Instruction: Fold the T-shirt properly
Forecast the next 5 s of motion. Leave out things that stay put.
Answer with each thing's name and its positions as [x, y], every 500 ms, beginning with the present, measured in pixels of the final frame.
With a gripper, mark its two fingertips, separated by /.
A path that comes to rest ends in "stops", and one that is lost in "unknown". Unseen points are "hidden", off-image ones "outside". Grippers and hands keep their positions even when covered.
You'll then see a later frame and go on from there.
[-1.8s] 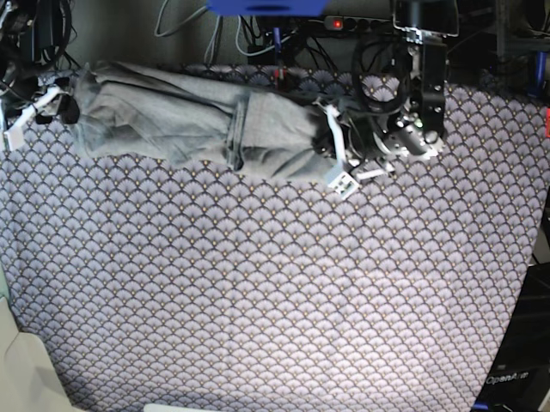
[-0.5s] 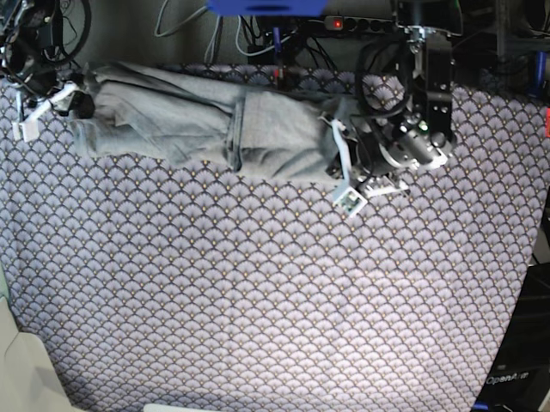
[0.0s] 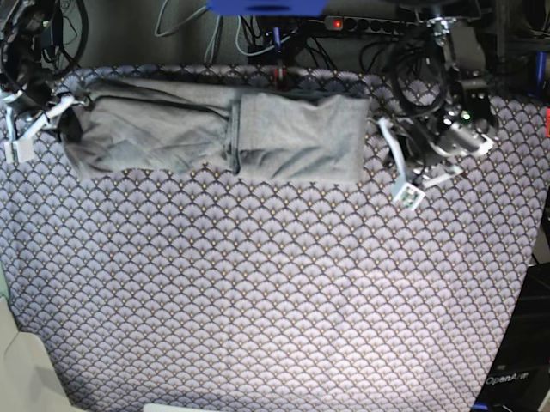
grey T-shirt: [220, 134] [238, 134] [268, 136] [287, 137] stops
robot's left gripper: [388, 165]/[388, 165] [408, 160]/[408, 160] [417, 157]/[417, 157] [423, 141]/[423, 141] [439, 144]/[439, 144] [474, 144]/[474, 144] [475, 139]/[474, 139] [477, 143]/[477, 143] [477, 136]/[477, 136] [469, 144]/[469, 144] [455, 150]/[455, 150]
robot's right gripper: [79, 139]/[76, 139] [127, 129]/[124, 130] [213, 144]/[210, 145] [280, 147]/[277, 149] [316, 146]/[313, 149] [363, 138]/[361, 141] [366, 146]/[364, 149] [364, 146]/[358, 156] [368, 139]/[352, 164] [294, 152]/[292, 155] [277, 123]/[276, 125]

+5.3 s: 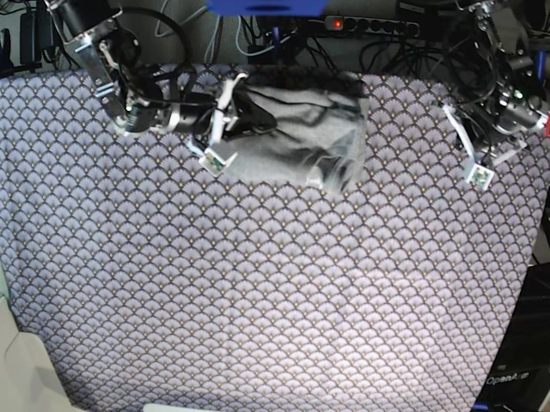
grey T-shirt: [290, 137] [290, 137] [290, 137] [290, 137] [290, 137] [290, 137] [290, 138] [288, 141] [286, 147] [284, 152] [284, 151]
robot's left gripper: [456, 145]/[456, 145] [456, 147]/[456, 147] [456, 144]/[456, 143] [456, 142]/[456, 142] [451, 140]/[451, 140] [389, 118]/[389, 118] [374, 103]/[374, 103] [349, 98]/[349, 98] [350, 135]/[350, 134] [358, 147]/[358, 147] [358, 150]/[358, 150]
robot's right gripper: [271, 125]/[270, 126] [281, 125]/[280, 127] [270, 175]/[269, 176] [256, 173]/[255, 174] [261, 179]/[260, 181] [200, 169]/[199, 171] [174, 174]/[172, 176] [174, 174]/[172, 176] [170, 168]/[169, 170] [187, 161]/[186, 162] [218, 150]/[217, 151]

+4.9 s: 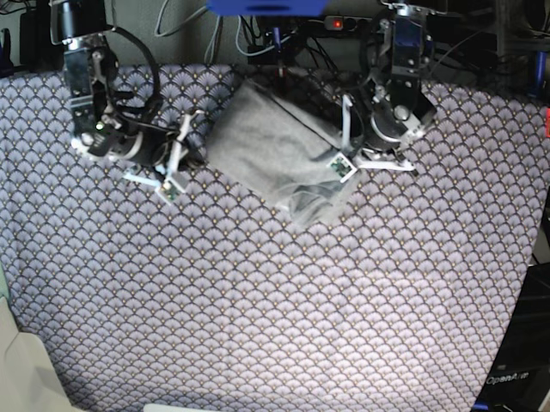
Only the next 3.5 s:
grey T-shirt: [284, 152] [284, 148] [270, 156] stops
robot's left gripper: [358, 147]/[358, 147] [340, 177]/[340, 177] [301, 224]/[301, 224] [317, 231]/[317, 231] [443, 124]/[443, 124] [423, 39]/[423, 39] outside outside
robot's right gripper: [207, 159]/[206, 160] [233, 113]/[231, 115] [237, 95]/[236, 97] [217, 99]/[216, 100] [114, 91]/[113, 92] [85, 23]/[83, 23] outside [157, 4]/[155, 4]

